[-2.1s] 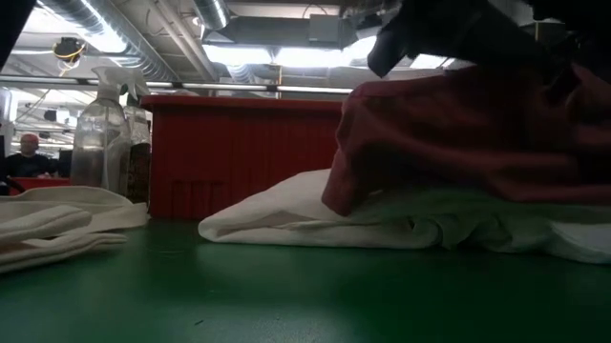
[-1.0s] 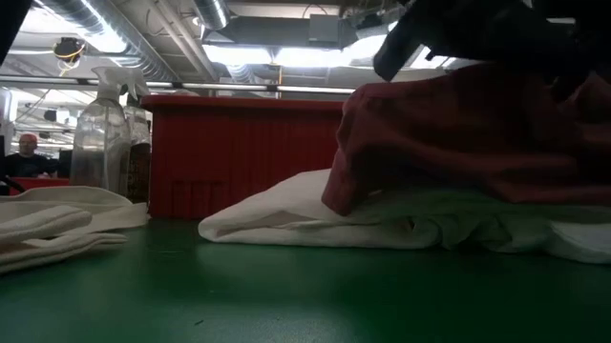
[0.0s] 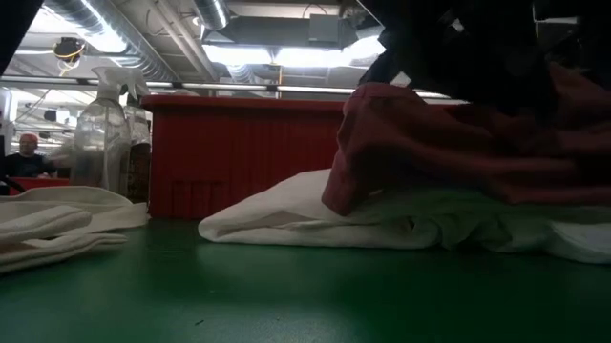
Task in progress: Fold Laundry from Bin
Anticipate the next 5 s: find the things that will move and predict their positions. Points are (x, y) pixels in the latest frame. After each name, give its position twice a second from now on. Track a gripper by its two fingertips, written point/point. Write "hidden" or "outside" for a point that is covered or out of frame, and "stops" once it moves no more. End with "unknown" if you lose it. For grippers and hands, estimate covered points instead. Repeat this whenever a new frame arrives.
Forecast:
maroon garment: (487, 144) (511, 124) (499, 161) (489, 191) (488, 193) (487, 194) (487, 193) (485, 196) (479, 208) (488, 204) (495, 201)
robot's left gripper: (546, 110)/(557, 106) outside (582, 28)/(584, 27) (479, 115)/(480, 115) (446, 134)/(457, 130) (449, 123)/(471, 113) (490, 79)/(516, 55) (430, 163)/(451, 155) (400, 188)/(416, 187) (395, 159)/(411, 151) (328, 167)/(341, 160)
robot's right gripper: outside outside outside outside (606, 125)/(604, 125) (597, 125)/(565, 128) outside outside outside outside outside

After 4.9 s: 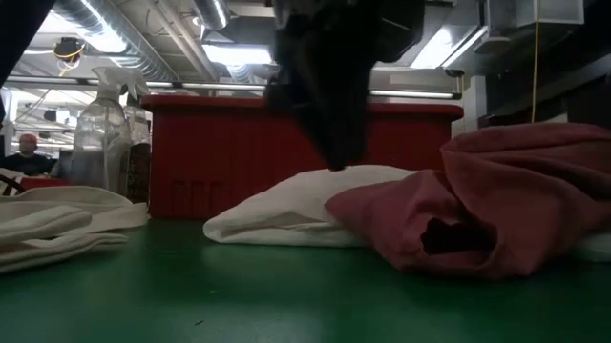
robot's left gripper: (336, 167)/(350, 160) (366, 140)/(384, 127) (486, 79)/(519, 57) (477, 81)/(507, 65) (468, 81)/(496, 68) (460, 92)/(486, 82) (459, 94)/(485, 84) (459, 94)/(485, 84) (488, 72)/(518, 57) (497, 64)/(529, 45) (494, 65)/(526, 48)
robot's right gripper: outside outside outside outside outside outside outside outside outside outside (609, 29)/(609, 30)

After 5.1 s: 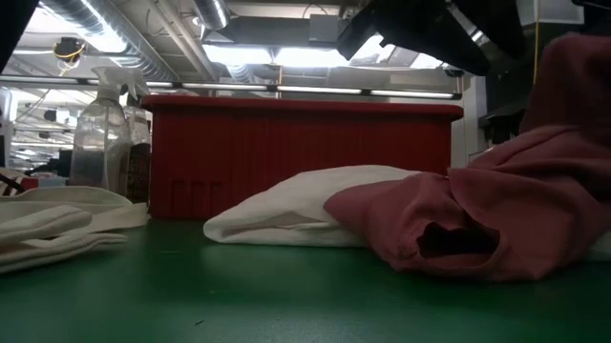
maroon garment: (506, 192) (506, 193) (504, 194) (504, 196) (502, 197) (496, 206) (496, 206) (495, 210) stops
robot's left gripper: (490, 69)/(520, 53) (468, 98)/(496, 83) (452, 107)/(484, 86) (494, 81)/(532, 52) (522, 59)/(560, 32) (509, 74)/(541, 54) (501, 83)/(533, 62) (434, 113)/(466, 88) (348, 138)/(370, 131) (270, 170)/(272, 171) (274, 229)/(268, 225)
robot's right gripper: (604, 23)/(603, 24) (520, 66)/(520, 67) (497, 53)/(497, 54) (485, 84)/(485, 85) (483, 84)/(482, 86) (485, 65)/(470, 93) (570, 26)/(534, 60) (544, 131)/(522, 142) (567, 100)/(537, 120) stops

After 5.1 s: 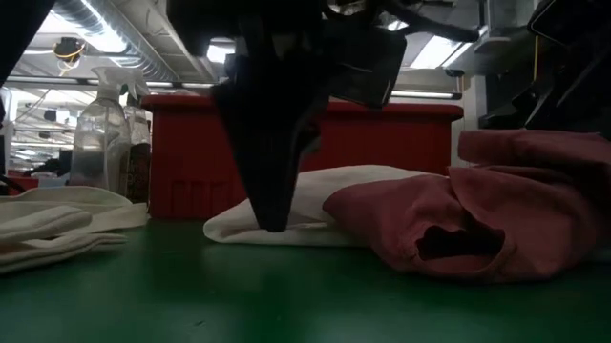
maroon garment: (495, 211) (495, 211) (496, 209) (496, 207) (503, 195) (536, 148) (555, 127) (557, 136) (556, 148) (556, 156) (557, 162)
robot's left gripper: (275, 229)/(268, 224) (324, 190)/(324, 182) (341, 194)/(341, 186) (356, 192)/(358, 187) (411, 117)/(412, 117) outside outside (603, 49)/(603, 49) (568, 75)/(568, 75) (564, 84)/(569, 79) (550, 94)/(568, 78)
robot's right gripper: (567, 101)/(537, 120) (568, 103)/(538, 122) (562, 103)/(533, 122) (562, 103)/(533, 122) (598, 98)/(559, 121) outside/(575, 52) outside/(601, 33) outside outside outside outside

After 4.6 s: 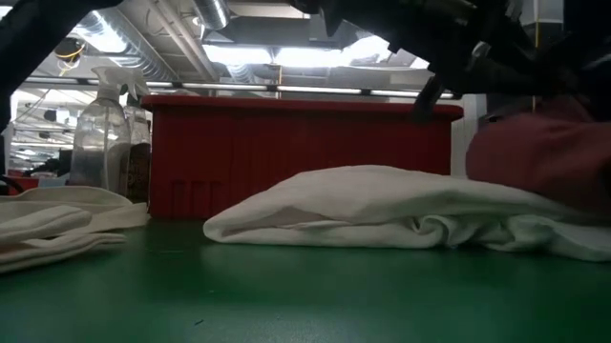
maroon garment: (556, 157) (557, 163) (557, 166) (557, 166) (557, 166) (557, 166) (557, 166) (556, 177) (556, 181) (554, 181) (549, 168)
robot's left gripper: (563, 85)/(569, 79) (557, 86)/(576, 66) (567, 79)/(586, 53) (585, 73)/outside (598, 66)/outside (608, 60)/outside (551, 111)/(580, 93) (546, 147)/(575, 134) (545, 159)/(574, 147) (544, 159)/(573, 148) (537, 142)/(564, 130)
robot's right gripper: outside outside outside outside outside outside outside outside outside outside/(606, 199) (606, 159)/(602, 165)

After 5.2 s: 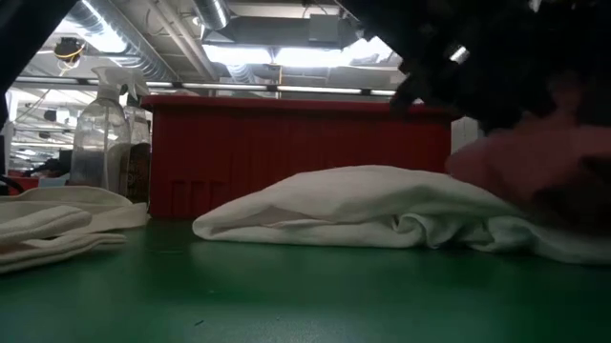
maroon garment: (547, 161) (512, 98) (493, 105) (488, 135) (489, 152) (490, 161) (491, 169) (492, 175) (493, 177) (491, 171) (491, 171)
robot's left gripper: (528, 117)/(553, 103) (481, 39)/(500, 21) (449, 78)/(465, 69) (443, 119)/(457, 114) (445, 122)/(459, 117) (447, 120)/(462, 115) (460, 116)/(476, 109) (459, 177)/(476, 177) (458, 173)/(475, 171) (474, 122)/(492, 116) (448, 143)/(464, 140)
robot's right gripper: (591, 121)/(590, 124) (519, 29)/(518, 32) (494, 106)/(494, 107) (488, 115)/(488, 121) (505, 131)/(506, 146) (526, 105)/(526, 124) (497, 67)/(497, 88) (508, 190)/(511, 195) (500, 169)/(502, 177) (482, 101)/(481, 117) (521, 123)/(514, 137)

